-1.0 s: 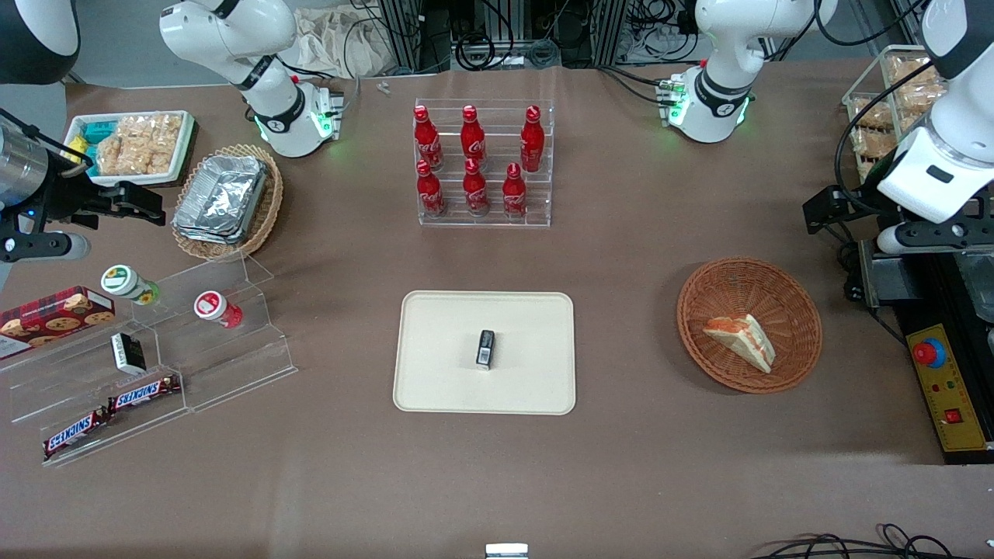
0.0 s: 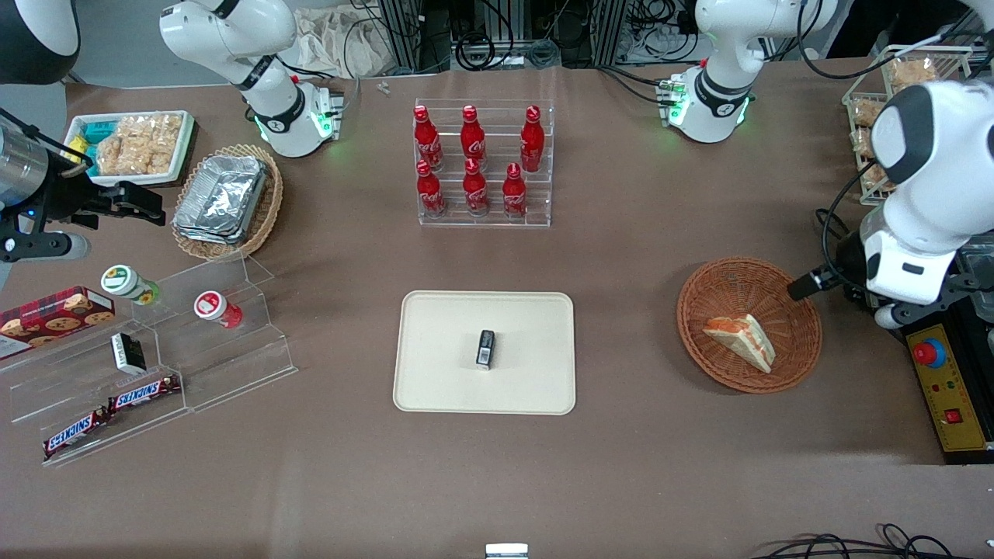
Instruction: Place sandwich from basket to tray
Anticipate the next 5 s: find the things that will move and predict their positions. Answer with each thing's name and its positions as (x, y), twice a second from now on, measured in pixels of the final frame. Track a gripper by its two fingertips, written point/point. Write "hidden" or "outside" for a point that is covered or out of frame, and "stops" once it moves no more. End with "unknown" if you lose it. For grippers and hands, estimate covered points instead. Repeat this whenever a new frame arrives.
wrapped triangular sandwich: (744, 339) (744, 339) (744, 339) (744, 339) (744, 339) (744, 339) (744, 338) (744, 337) (747, 333) (757, 319) (695, 307)
gripper: (798, 301)/(843, 280) (777, 328)/(804, 292) (755, 349)/(774, 310) (749, 351)/(767, 312) (749, 348)/(767, 310) (747, 343)/(765, 305) (744, 348)/(761, 311) (739, 347)/(752, 320) (742, 338)/(747, 329) (764, 326)/(769, 319) (706, 315)/(713, 309)

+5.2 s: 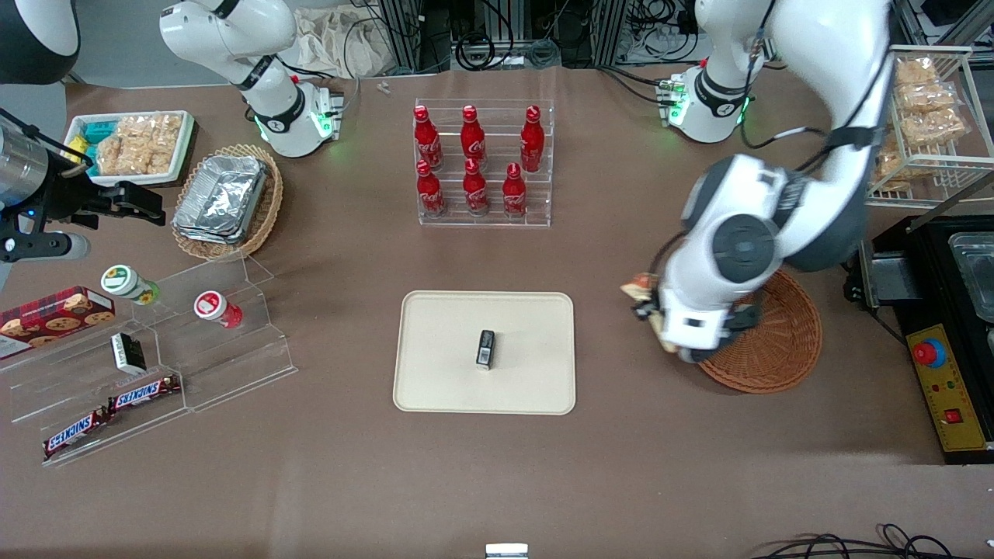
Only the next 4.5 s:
wrapped triangular sandwich: (659, 304) (548, 335) (544, 346) (541, 357) stops
gripper: (652, 309)/(660, 304) (549, 330)/(557, 327) (538, 352)/(545, 351) (537, 355)/(549, 355) (526, 360)/(567, 362) (562, 365)/(611, 363) (654, 316)/(708, 307) (735, 258)/(791, 246) (793, 246)/(853, 246) (812, 233)/(873, 239)

